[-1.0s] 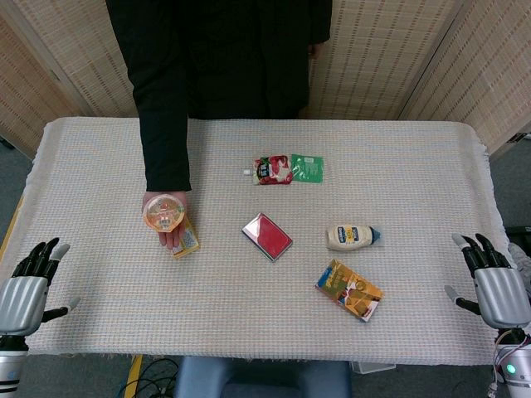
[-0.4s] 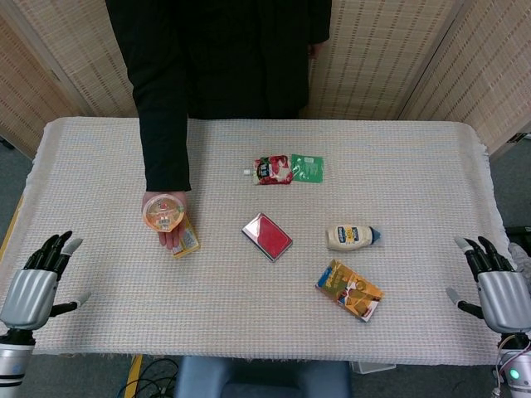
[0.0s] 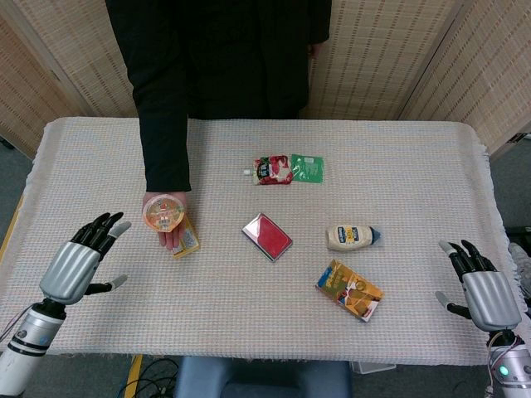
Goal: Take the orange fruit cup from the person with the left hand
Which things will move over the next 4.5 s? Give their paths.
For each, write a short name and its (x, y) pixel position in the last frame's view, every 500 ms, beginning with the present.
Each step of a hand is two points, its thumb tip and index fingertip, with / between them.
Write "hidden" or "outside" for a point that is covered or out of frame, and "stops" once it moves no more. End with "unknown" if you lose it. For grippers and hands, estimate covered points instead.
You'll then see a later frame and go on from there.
orange fruit cup: (163, 213) (164, 213) (167, 213) (168, 214) (169, 215) (157, 227) (137, 253) (138, 258) (143, 255) (138, 258)
left robot hand: (126, 277)/(130, 223) (162, 256)/(181, 205) (167, 245)/(183, 199) (169, 240)/(184, 199) (170, 236)/(186, 199) (159, 248)/(173, 208) (140, 274)/(155, 236) (140, 277)/(154, 241) (139, 279)/(152, 226) (106, 273)/(100, 218)
right robot hand: (436, 293)/(440, 242) (433, 293)/(435, 242) (440, 291)/(443, 241) (443, 291)/(448, 242) (445, 291)/(451, 242) (444, 289)/(449, 241) (441, 289)/(445, 241) (441, 288)/(446, 240) (444, 287)/(449, 238) (446, 286)/(452, 237)

